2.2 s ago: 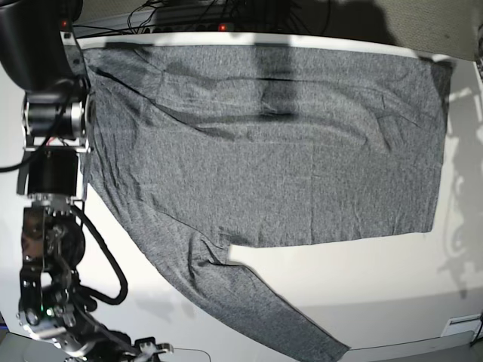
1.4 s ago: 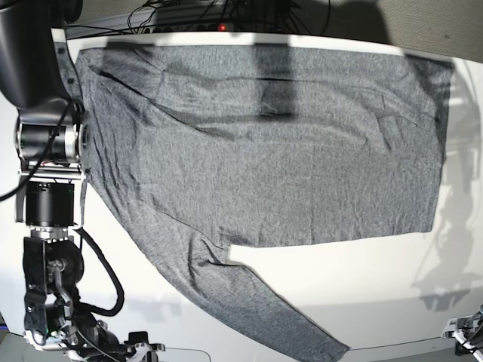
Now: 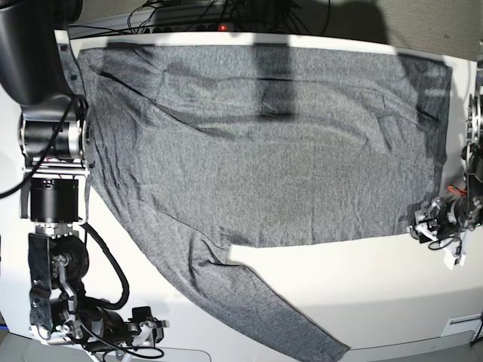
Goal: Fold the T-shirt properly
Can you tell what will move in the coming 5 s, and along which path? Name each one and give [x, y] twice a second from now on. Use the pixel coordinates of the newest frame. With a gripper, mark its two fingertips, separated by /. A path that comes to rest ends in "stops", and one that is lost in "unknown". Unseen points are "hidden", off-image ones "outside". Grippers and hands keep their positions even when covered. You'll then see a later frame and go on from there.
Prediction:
left gripper: [157, 333]/[142, 310] [158, 330]/[142, 307] [157, 327]/[141, 305] [157, 323]/[140, 301] [156, 322]/[140, 300] [151, 307]/[137, 285] [143, 283]/[133, 262] [135, 259]/[129, 238] [132, 244]/[126, 224] [132, 237]/[125, 218] [134, 233]/[128, 214]
right gripper: [421, 239]/[417, 219] [415, 236]/[413, 214] [425, 236]/[422, 215] [424, 231]/[420, 208] [424, 231]/[421, 217] [423, 230]/[421, 221] stops

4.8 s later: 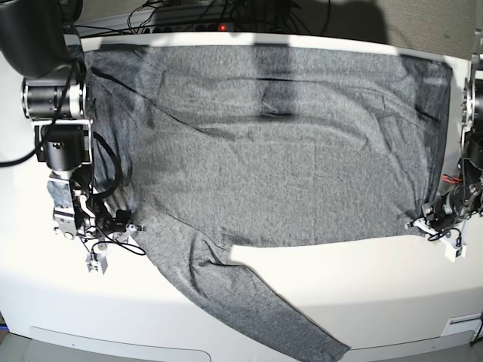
grey long-sleeved T-shirt: [259, 161] [259, 161] [259, 161] [259, 161] [259, 161] [259, 161] [258, 160] [256, 157] [252, 148] [247, 140] [240, 132]
left gripper: [131, 232]/[125, 213] [139, 234]/[134, 216] [138, 235]/[132, 215] [137, 236]/[131, 216] [136, 239]/[131, 224] [136, 241]/[131, 231] [133, 243]/[129, 235] [120, 223]/[117, 216] [116, 206]/[114, 198] [95, 189]/[94, 182] [90, 177]/[89, 170]
right gripper: [423, 230]/[421, 221] [423, 230]/[421, 221] [423, 230]/[421, 221] [423, 231]/[421, 222] [419, 237]/[417, 228] [415, 242]/[414, 234] [414, 242]/[413, 235] [425, 232]/[424, 225] [435, 211]/[435, 204] [435, 185]/[435, 177] [436, 161]/[436, 154]

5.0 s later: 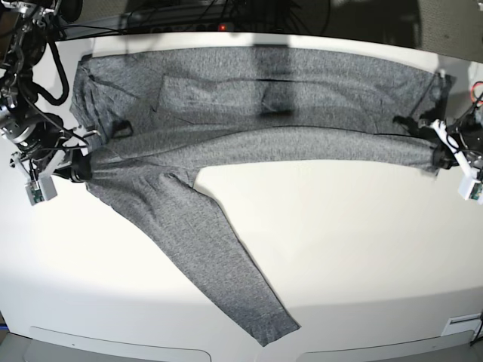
grey long-sleeved T-shirt: [240, 132] [237, 128] [234, 125] [233, 123] [233, 123] [233, 123] [233, 123] [233, 123] [233, 123] [235, 123] [248, 118]
left gripper: [90, 177]/[89, 170] [100, 146]/[98, 139] [91, 123]/[90, 117] [83, 122]/[85, 115] [96, 145]/[107, 137] [123, 203]/[139, 195] [149, 261]/[172, 254] [186, 285]/[199, 266] [212, 243]/[225, 222] [223, 219]/[228, 207] [292, 143]/[294, 134]
right gripper: [436, 161]/[436, 154] [438, 136]/[437, 128] [441, 130]/[441, 123] [441, 125]/[444, 119] [436, 124]/[446, 123] [434, 146]/[448, 148] [432, 168]/[451, 174] stops

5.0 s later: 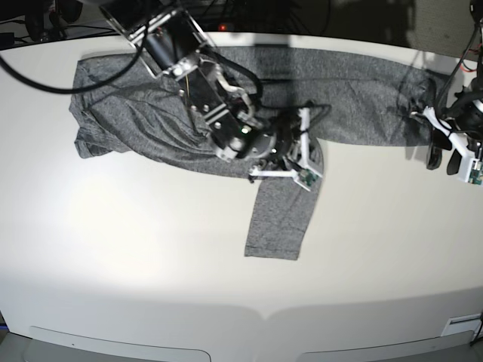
grey long-sleeved T-shirt: [248, 118] [248, 117] [248, 117] [248, 117] [253, 112] stops
left gripper: [292, 143]/[294, 134] [266, 137]/[270, 118] [264, 249]/[284, 225] [267, 219]/[275, 204] [324, 189]/[329, 176] [307, 213]/[311, 190] [237, 233]/[231, 208] [155, 217]/[152, 198] [99, 210]/[113, 205] [89, 209]/[108, 206] [90, 209]/[109, 207]
right gripper: [431, 167]/[451, 173] [431, 167]/[451, 173] [429, 167]/[449, 173] [428, 166]/[448, 172] [428, 166]/[448, 172] [429, 173]/[449, 179] [407, 191]/[427, 199] [364, 203]/[384, 213] [344, 200]/[363, 212] [352, 202]/[362, 208] [346, 215]/[359, 217]

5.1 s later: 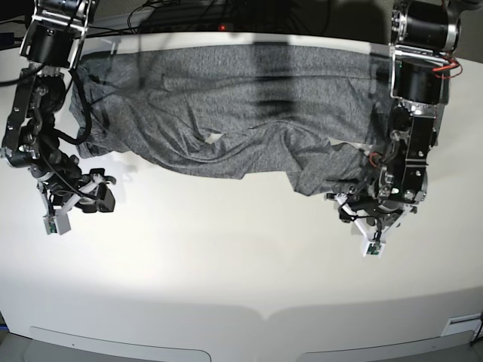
grey long-sleeved T-shirt: [255, 111] [255, 111] [255, 111] [255, 111] [255, 115] [254, 119] stops
left gripper: [90, 209]/[109, 207] [124, 200]/[143, 195] [156, 186]/[174, 176] [171, 178]/[189, 168] [168, 188]/[180, 180] [164, 199]/[172, 191] [161, 215]/[164, 206] [159, 243]/[161, 229] [161, 234]/[176, 226] [183, 203]/[190, 193] [192, 203]/[197, 195]
right gripper: [344, 218]/[358, 219] [352, 202]/[358, 205] [352, 202]/[358, 205] [352, 202]/[358, 205] [370, 210]/[376, 213] [389, 217]/[394, 221] [408, 227]/[414, 230] [426, 239]/[431, 243] [423, 233]/[429, 237] stops

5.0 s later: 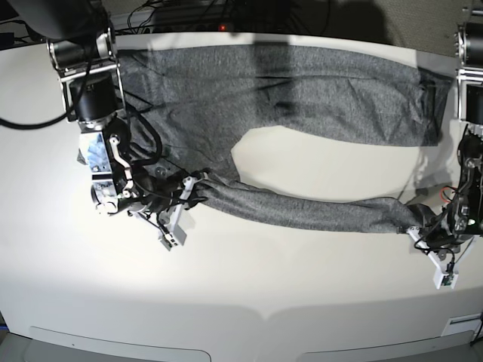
grey long-sleeved T-shirt: [252, 120] [251, 121] [250, 123] [249, 123] [249, 123] [249, 123] [249, 124] [247, 125] [246, 119] [249, 106] [251, 101]
left gripper: [192, 203]/[197, 195] [189, 217]/[193, 209] [177, 236]/[166, 218] [179, 228]/[162, 204] [193, 211]/[181, 187] [188, 211]/[182, 191] [187, 217]/[187, 208] [188, 229]/[188, 220] [158, 210]/[159, 202] [132, 161]/[133, 153] [124, 122]/[125, 115]
right gripper: [423, 233]/[429, 237] [417, 240]/[422, 244] [418, 248]/[424, 252] [425, 251]/[431, 254] [433, 251]/[438, 255] [432, 250]/[438, 254] [432, 249]/[437, 253] [427, 228]/[432, 231] [413, 176]/[418, 179] [408, 138]/[413, 141] [408, 118]/[413, 121]

